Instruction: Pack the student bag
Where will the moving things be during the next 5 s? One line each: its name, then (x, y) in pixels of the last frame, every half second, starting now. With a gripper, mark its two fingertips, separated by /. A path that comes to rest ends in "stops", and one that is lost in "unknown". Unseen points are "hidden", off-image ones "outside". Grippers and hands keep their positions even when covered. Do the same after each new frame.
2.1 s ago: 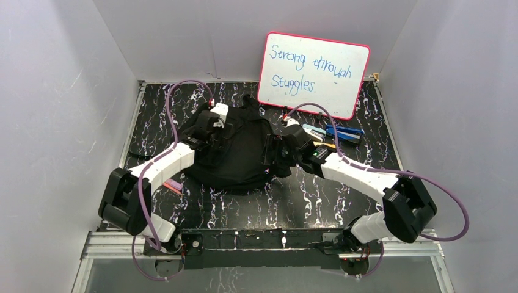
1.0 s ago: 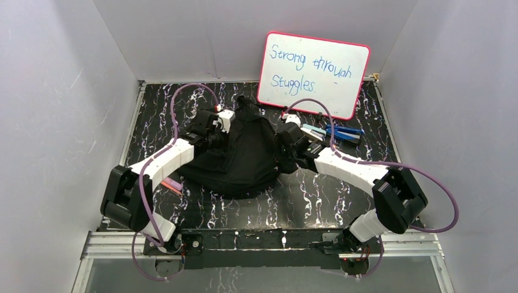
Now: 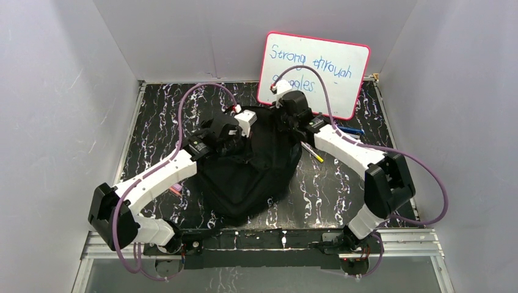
robot's left gripper: (254, 156)/(254, 156) (251, 160)/(257, 162) (232, 128)/(247, 135) (251, 110)/(258, 121) (254, 102)/(258, 114) (255, 104)/(259, 116) (256, 107)/(259, 119) (256, 108)/(259, 119) (263, 108)/(265, 120) (267, 124)/(267, 124) (253, 118)/(253, 118)
robot's right gripper: (275, 118)/(276, 118) (258, 117)/(261, 115) (264, 107)/(275, 102) (280, 122)/(293, 126) (273, 129)/(284, 138) (272, 128)/(281, 136) (274, 129)/(280, 135) (278, 133)/(278, 133) (279, 133)/(279, 133) (279, 131)/(279, 131) (278, 128)/(278, 128)

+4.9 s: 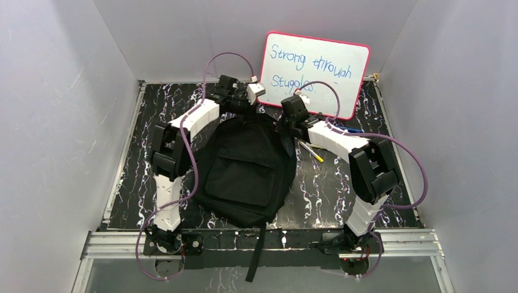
black backpack: (244, 170) (238, 168) (237, 168) (237, 168) (239, 169) (239, 169) (239, 167) (240, 165) (241, 162) stops
robot's left gripper: (257, 120)/(257, 120) (241, 114)/(241, 114) (235, 113)/(235, 113) (233, 114)/(233, 114) (231, 102)/(237, 112) (264, 108)/(265, 118) (265, 119)/(265, 119) (261, 111)/(261, 111) (252, 103)/(252, 103) (243, 98)/(246, 102) (209, 100)/(220, 106)
robot's right gripper: (279, 129)/(279, 129) (272, 127)/(272, 127) (271, 128)/(271, 128) (270, 129)/(270, 129) (273, 127)/(273, 127) (270, 129)/(270, 129) (273, 129)/(273, 129) (281, 134)/(281, 134) (280, 140)/(280, 140) (278, 141)/(283, 143) (280, 141)/(294, 144)

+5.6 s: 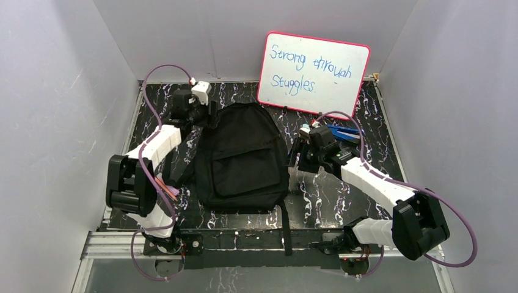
black backpack: (241, 159) (241, 159) (241, 159) (236, 156) (231, 152) stops
robot's left gripper: (205, 116)/(217, 119) (181, 130)/(196, 124) (174, 154)/(188, 146) (176, 140)/(190, 134) (203, 124)/(216, 120) (216, 115)/(230, 113) (176, 125)/(191, 116) (183, 161)/(197, 150) (191, 174)/(203, 164) (189, 152)/(190, 151) (175, 134)/(180, 130)
robot's right gripper: (284, 163)/(299, 167) (284, 151)/(302, 152) (292, 156)/(310, 157) (287, 162)/(304, 162) (268, 173)/(285, 171) (255, 168)/(270, 165) (282, 128)/(300, 129) (267, 113)/(282, 115) (270, 121)/(277, 121) (278, 133)/(279, 133) (280, 153)/(289, 154)

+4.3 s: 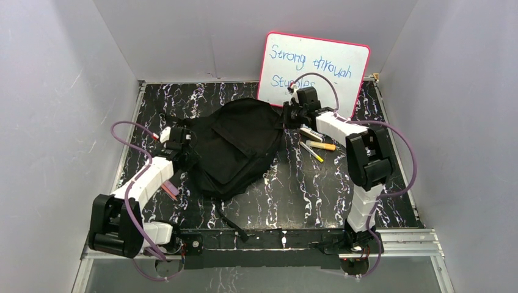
black backpack: (232, 148) (232, 148) (231, 150) (231, 150) (231, 150) (231, 150) (231, 150) (234, 150) (243, 151) stops
robot's left gripper: (192, 164)/(196, 160) (181, 136)/(183, 134) (160, 136)/(169, 128) (156, 170)/(169, 155) (156, 182)/(167, 167) (159, 165)/(172, 150) (165, 158)/(178, 145) (182, 148)/(197, 138) (213, 145)/(230, 142) (220, 148)/(237, 146) (212, 140)/(228, 137)
robot's right gripper: (276, 126)/(276, 126) (276, 154)/(283, 155) (289, 141)/(303, 143) (286, 135)/(299, 135) (255, 142)/(267, 139) (223, 137)/(238, 131) (230, 143)/(240, 139) (239, 140)/(239, 140) (253, 141)/(253, 141) stops

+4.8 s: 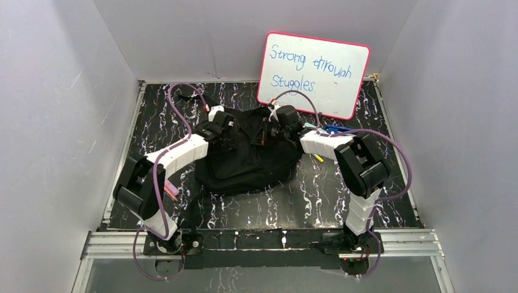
robot's left gripper: (215, 148)/(232, 144) (218, 116)/(230, 116) (232, 125)/(238, 126) (237, 131)/(242, 132) (238, 132)/(238, 132) (235, 127)/(235, 127) (239, 137)/(239, 137) (242, 140)/(242, 140) (246, 153)/(246, 153) (251, 172)/(251, 172) (252, 184)/(253, 185)
robot's right gripper: (253, 142)/(253, 142) (253, 141)/(253, 141) (253, 141)/(253, 141) (253, 141)/(253, 141) (253, 141)/(253, 141) (250, 138)/(258, 138) (247, 118)/(256, 119) (243, 123)/(248, 125) stops

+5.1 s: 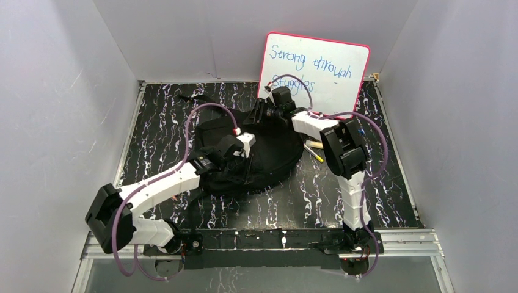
black backpack: (246, 151) (246, 151) (246, 151) (247, 151) (251, 152) (253, 152) (253, 152) (249, 152) (240, 153) (235, 150) (235, 149)
robot's left gripper: (248, 178)/(252, 179) (219, 149)/(225, 148) (220, 150)/(226, 149) (224, 152)/(232, 150) (237, 145)/(247, 144) (247, 145)/(257, 145) (247, 147)/(253, 148) (243, 149)/(243, 149) (225, 134)/(225, 134) (219, 125)/(219, 125) (216, 133)/(216, 133)
robot's right gripper: (245, 122)/(252, 124) (239, 133)/(250, 131) (246, 138)/(252, 137) (253, 138)/(253, 138) (262, 138)/(262, 138) (261, 138)/(261, 138) (261, 139)/(261, 139) (258, 144)/(258, 144) (243, 146)/(244, 147) (240, 136)/(241, 137) (247, 128)/(255, 128)

